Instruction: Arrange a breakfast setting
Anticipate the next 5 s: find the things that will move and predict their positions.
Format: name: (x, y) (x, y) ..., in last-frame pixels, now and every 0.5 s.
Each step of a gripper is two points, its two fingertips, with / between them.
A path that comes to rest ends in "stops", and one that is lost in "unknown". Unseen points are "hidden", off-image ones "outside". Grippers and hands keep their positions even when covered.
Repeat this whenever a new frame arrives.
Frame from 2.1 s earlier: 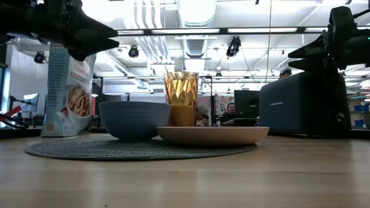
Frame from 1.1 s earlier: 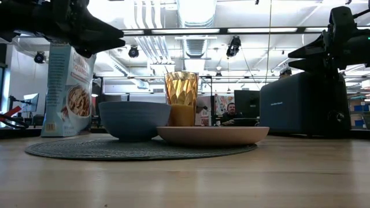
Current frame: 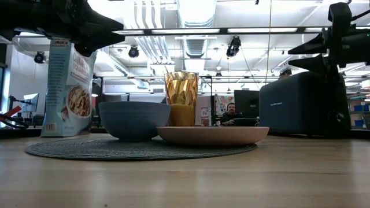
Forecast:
slice of toast: (284, 87) (284, 87) (284, 87) (284, 87) (284, 87) (284, 87) (284, 87) (284, 87) hidden hidden (285, 65)
robot's left gripper: (125, 38)/(123, 28) (125, 36)/(122, 26) (125, 37)/(121, 26) (124, 37)/(120, 25) (122, 38)/(116, 26) (119, 37)/(111, 24) (115, 39)/(105, 24) stops
robot's right gripper: (289, 57)/(290, 64) (289, 40)/(289, 48) (286, 46)/(290, 51) (282, 31)/(289, 37) (274, 47)/(280, 49) (279, 59)/(287, 59) (280, 76)/(287, 74) (279, 76)/(283, 75) (278, 84)/(281, 83) (281, 76)/(281, 76) (285, 61)/(285, 61)

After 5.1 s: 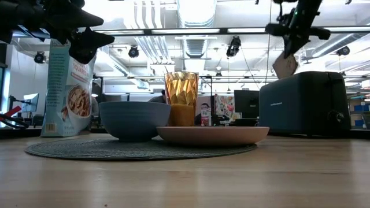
slice of toast: (285, 65) (260, 50) (246, 64) (227, 90) (215, 112) hidden hidden hidden hidden hidden hidden
robot's left gripper: (114, 39)/(104, 24) (114, 38)/(104, 22) (115, 35)/(105, 19) (112, 34)/(101, 15) (111, 36)/(99, 17) (111, 36)/(99, 17) (111, 36)/(99, 18) (107, 18)/outside stops
robot's right gripper: (284, 57)/(284, 57) (263, 41)/(263, 41) (245, 50)/(245, 50) (225, 74)/(225, 74) (216, 89)/(216, 91) (223, 77)/(228, 84) (288, 33)/(293, 42) outside outside outside outside

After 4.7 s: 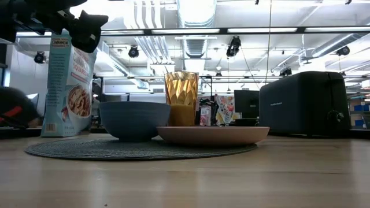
red fruit: hidden hidden hidden hidden hidden hidden hidden (338, 35) (269, 81) (238, 113) (225, 121)
robot's left gripper: (107, 18)/outside (107, 18)/outside (107, 19)/(89, 1) (107, 19)/(89, 1) (107, 19)/(89, 1) (107, 19)/(89, 1) (108, 19)/(90, 0) (108, 16)/outside (108, 13)/outside (108, 13)/outside (109, 7)/outside
robot's right gripper: outside outside outside outside outside outside outside outside (258, 54)/(264, 63) (233, 104)/(241, 104) (229, 83)/(240, 86)

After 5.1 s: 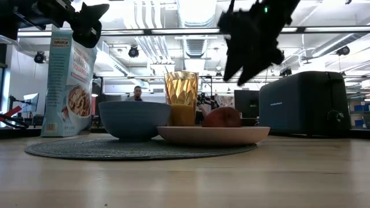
metal spoon with pale green handle: hidden hidden hidden hidden hidden hidden hidden hidden (177, 43) (168, 31) (158, 23)
robot's left gripper: (109, 6)/outside (109, 3)/outside (109, 3)/outside outside outside outside outside outside outside outside outside
robot's right gripper: (227, 73)/(238, 79) (208, 37)/(220, 46) (199, 67)/(208, 76) (190, 77)/(198, 86) (180, 81)/(188, 89) (181, 92)/(186, 96) (183, 93)/(183, 93) (184, 61)/(185, 62) (191, 21)/(192, 22) (184, 2)/(184, 3) outside

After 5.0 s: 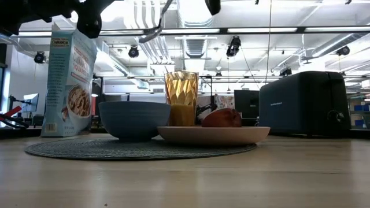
metal spoon with pale green handle: (158, 23) (147, 17) (136, 14) (132, 16) (130, 14) (120, 16) (95, 21) (68, 32) (35, 61) (40, 96) (56, 115)
robot's left gripper: outside outside outside outside outside outside (139, 4)/(139, 4) (84, 35)/(84, 35) (36, 51)/(35, 51) (45, 89)/(43, 89) (62, 105)/(60, 105)
robot's right gripper: outside outside outside outside outside outside outside outside outside outside/(213, 5) outside/(212, 5)

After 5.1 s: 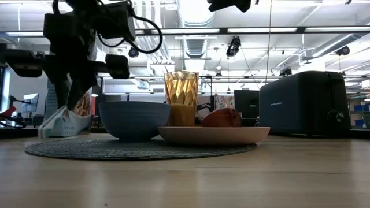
metal spoon with pale green handle: (59, 117) (83, 124) (91, 131) (96, 138) stops
robot's left gripper: (64, 108)/(62, 108) (78, 126)/(73, 126) (88, 129)/(84, 129) (79, 129)/(74, 129) (71, 107)/(66, 107) (68, 88)/(63, 88) (91, 83)/(87, 84) (94, 82)/(90, 84) (82, 77)/(78, 78) (80, 47)/(77, 47) (76, 26)/(73, 26)

